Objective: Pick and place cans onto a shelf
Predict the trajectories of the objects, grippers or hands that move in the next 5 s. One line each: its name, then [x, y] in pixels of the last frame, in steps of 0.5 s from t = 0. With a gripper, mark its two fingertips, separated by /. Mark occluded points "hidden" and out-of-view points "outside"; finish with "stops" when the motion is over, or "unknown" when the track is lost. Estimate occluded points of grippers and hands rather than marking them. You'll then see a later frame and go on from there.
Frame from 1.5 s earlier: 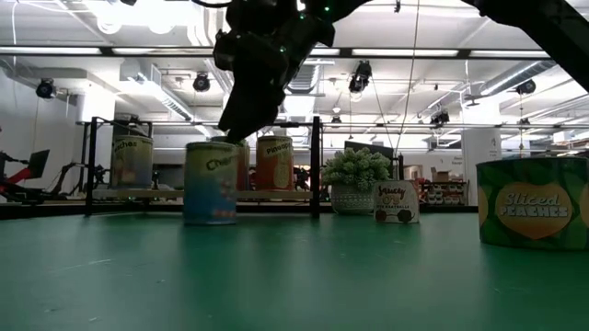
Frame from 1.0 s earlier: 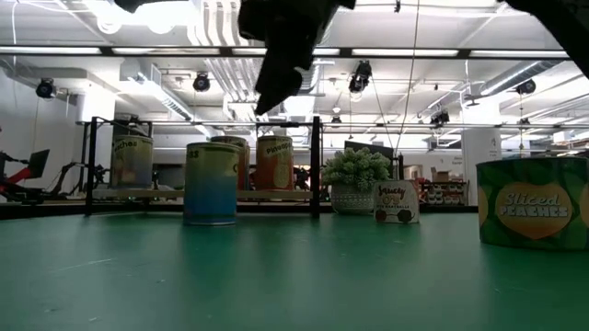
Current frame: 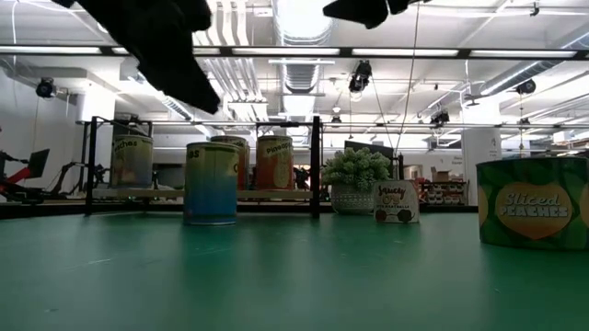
blue and yellow cherries can: [210, 183] [210, 183] [210, 183] [210, 183] [197, 124] [176, 86] [180, 128] [183, 160] [183, 167] stops
robot's left gripper: [215, 110]/[217, 102] [223, 143]/[230, 145] [213, 153]/[222, 156] [212, 155]/[221, 156] [208, 95]/[223, 92] [165, 65]/[187, 67] [172, 109]/[195, 111] [175, 139]/[197, 145] [175, 146]/[197, 153] [174, 145]/[198, 154] [175, 121]/[194, 127]
robot's right gripper: outside/[322, 12] [345, 0]/[332, 18] [346, 4]/[333, 21] [347, 4]/[333, 21] [347, 6]/[333, 23] [347, 6]/[333, 22] [347, 6]/[333, 22] [349, 11]/[335, 26] stops

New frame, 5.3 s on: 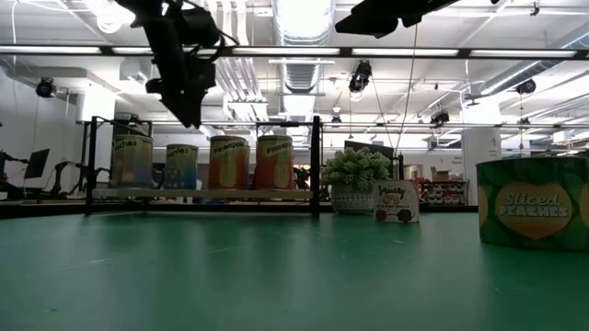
blue and yellow cherries can: [181, 167] [181, 167] [169, 167] [158, 167] stops
white Saucy O's can: [397, 201] [397, 201] [397, 201] [397, 201] [397, 201] [397, 201] [397, 201] [397, 201] [397, 201] [395, 201] [380, 201]
robot's left gripper: [188, 127]/[197, 128] [182, 145]/[183, 145] [171, 149]/[171, 149] [155, 148]/[155, 148] [155, 144]/[155, 144] [188, 111]/[188, 111] [178, 92]/[178, 92] stops
robot's right gripper: [350, 12]/[335, 28] [350, 12]/[335, 27] [351, 13]/[336, 28] [351, 14]/[336, 29] [351, 14]/[336, 29] [350, 17]/[336, 31] [344, 9]/[334, 27] [398, 113]/[399, 124] [415, 182]/[415, 180] [400, 204]/[405, 195] [390, 200]/[393, 196]

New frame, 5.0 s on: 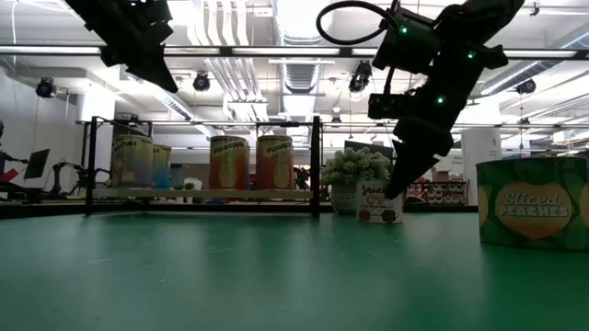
white Saucy O's can: [380, 201] [333, 201] [313, 201] [311, 201] [311, 201] [311, 201] [312, 197] [292, 149] [243, 92] [197, 105] [188, 134]
robot's left gripper: [176, 90]/[176, 90] [181, 82]/[181, 82] [201, 74]/[201, 74] [252, 94]/[253, 91] [279, 148]/[295, 149] [301, 169]/[324, 174] [303, 190]/[324, 195] [287, 153]/[304, 151] [228, 66]/[241, 60] [189, 100]/[207, 101] [181, 128]/[198, 134]
robot's right gripper: [390, 200]/[393, 196] [350, 187]/[353, 190] [333, 191]/[333, 190] [332, 68]/[332, 69] [346, 40]/[345, 42] [348, 44]/[347, 46] stops

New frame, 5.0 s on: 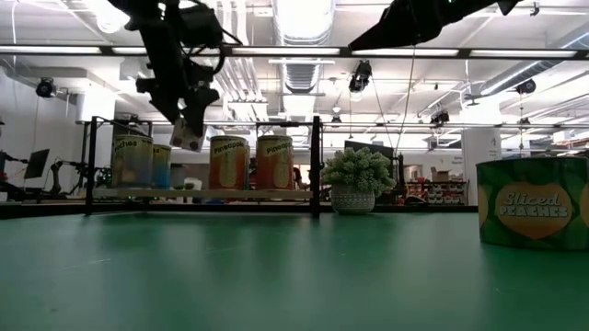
white Saucy O's can: [188, 134] [186, 153] [186, 163] [181, 169] [184, 173] stops
robot's left gripper: [181, 128]/[198, 134] [182, 146]/[199, 153] [179, 155]/[197, 162] [175, 159]/[194, 167] [177, 160]/[196, 167] [176, 159]/[198, 167] [188, 136]/[206, 141] [189, 146]/[189, 146] [186, 157]/[186, 157] [187, 165]/[187, 165] [191, 168]/[191, 168]

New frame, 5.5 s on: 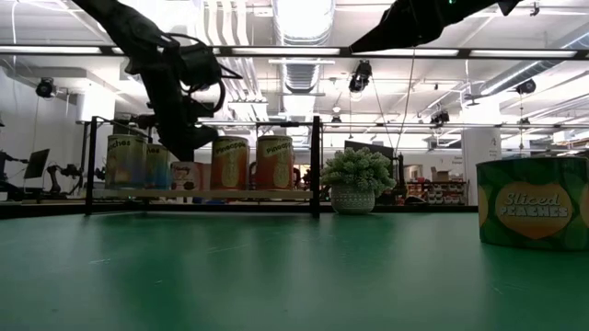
robot's left gripper: [189, 167]/[189, 167] [191, 161]/[191, 161] [157, 130]/[157, 130] [125, 134]/[125, 134] [133, 136]/[133, 136] [136, 134]/[136, 134] [210, 103]/[210, 103] [212, 132]/[212, 132] [216, 155]/[216, 155] [219, 152]/[219, 152] [229, 119]/[229, 119]

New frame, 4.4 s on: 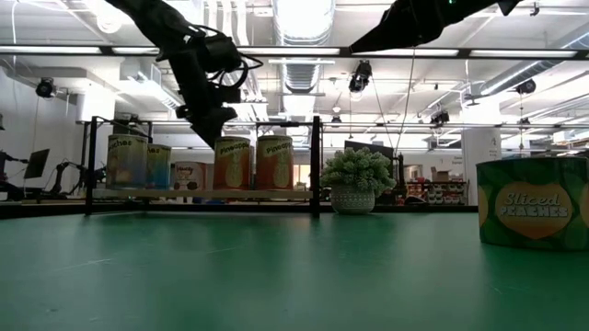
green sliced peaches can: [537, 204] [537, 204] [537, 204] [537, 204] [465, 203] [342, 202] [292, 201] [290, 200] [212, 200] [197, 200] [197, 200]
robot's left gripper: [219, 152]/[219, 152] [222, 131]/[222, 131] [236, 67]/[236, 67] [223, 46]/[223, 46] [219, 53]/[219, 53] [223, 58]/[223, 58] [268, 106]/[268, 106] [275, 186]/[275, 186] [194, 173]/[194, 173] [210, 139]/[210, 139] [201, 178]/[197, 183]
robot's right gripper: [350, 48]/[348, 50] [350, 48]/[348, 50] [364, 47]/[360, 60] [587, 100]/[571, 120] outside [366, 122]/[366, 122] [360, 175]/[360, 175] [357, 169]/[357, 169] [358, 169]/[358, 169] [340, 153]/[340, 153] [336, 148]/[336, 148]

